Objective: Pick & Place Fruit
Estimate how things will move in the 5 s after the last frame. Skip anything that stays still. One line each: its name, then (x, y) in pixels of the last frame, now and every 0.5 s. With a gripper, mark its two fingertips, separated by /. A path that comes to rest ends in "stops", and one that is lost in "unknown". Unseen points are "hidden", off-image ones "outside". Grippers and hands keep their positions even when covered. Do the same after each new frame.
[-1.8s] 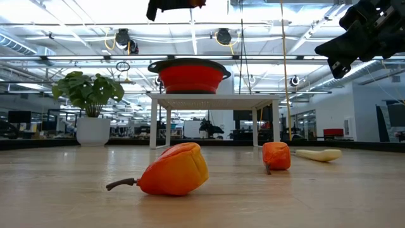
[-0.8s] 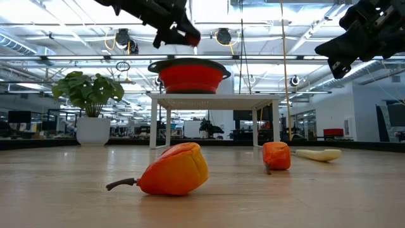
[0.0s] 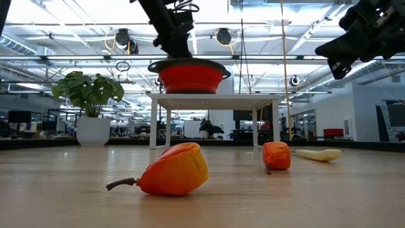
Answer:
robot's left gripper: (184, 61)/(190, 60) (181, 64)/(187, 62) (174, 67)/(181, 66) (173, 67)/(181, 66) (176, 52)/(185, 50) (173, 40)/(181, 36) (185, 18)/(186, 18) (189, 3)/(189, 3) outside outside outside

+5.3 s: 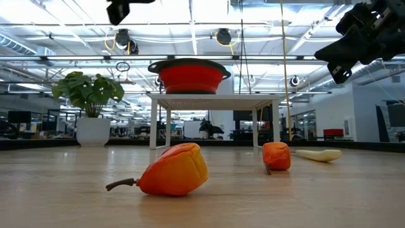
robot's left gripper: outside (129, 6)/(129, 6) (113, 17)/(112, 17) (100, 28)/(100, 27) (95, 33)/(95, 33) (94, 37)/(94, 37) stops
robot's right gripper: (316, 56)/(316, 56) (315, 52)/(315, 52) (314, 50)/(314, 50) (311, 33)/(311, 33) (304, 5)/(304, 5) outside outside outside outside outside outside

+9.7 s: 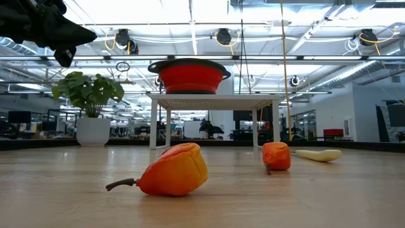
robot's right gripper: outside outside outside outside outside outside outside outside outside outside/(337, 14) outside

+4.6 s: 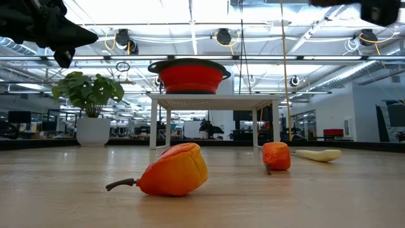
dark red round fruit: (321, 1) hidden hidden hidden hidden hidden hidden (230, 8) (215, 30) (212, 49) (213, 53)
robot's left gripper: (98, 39)/(97, 37) (98, 39)/(97, 38) (100, 41)/(99, 40) (100, 41)/(100, 40) (100, 41)/(100, 40) (100, 42)/(100, 40) (101, 33)/(101, 32) (101, 29)/(101, 27) stops
robot's right gripper: outside/(325, 6) outside outside outside outside outside outside/(244, 1) (228, 2)/(231, 15) (209, 26)/(215, 35) (209, 50)/(214, 55) (211, 51)/(215, 57)

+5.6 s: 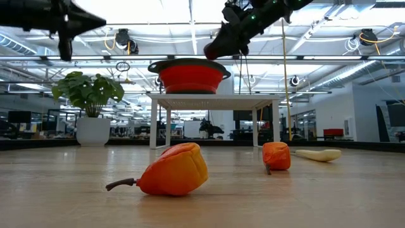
dark red round fruit: (212, 51) (203, 33) (194, 15) (190, 1) (189, 0) (189, 0) (189, 3) (188, 8) (186, 16) (188, 23) (194, 35)
robot's left gripper: (106, 25)/(106, 23) (132, 7)/outside outside (183, 3)/outside (192, 5)/outside (194, 4)/outside (195, 4)/outside (193, 12)/outside (190, 21)/(195, 7) (189, 27)/(194, 15) (198, 42)/(205, 33)
robot's right gripper: (210, 50)/(214, 55) (202, 36)/(206, 42) (191, 10)/(194, 15) outside outside outside outside (192, 6)/(197, 13) (216, 15)/(219, 20) (230, 13)/(231, 13) (252, 8)/(252, 8)

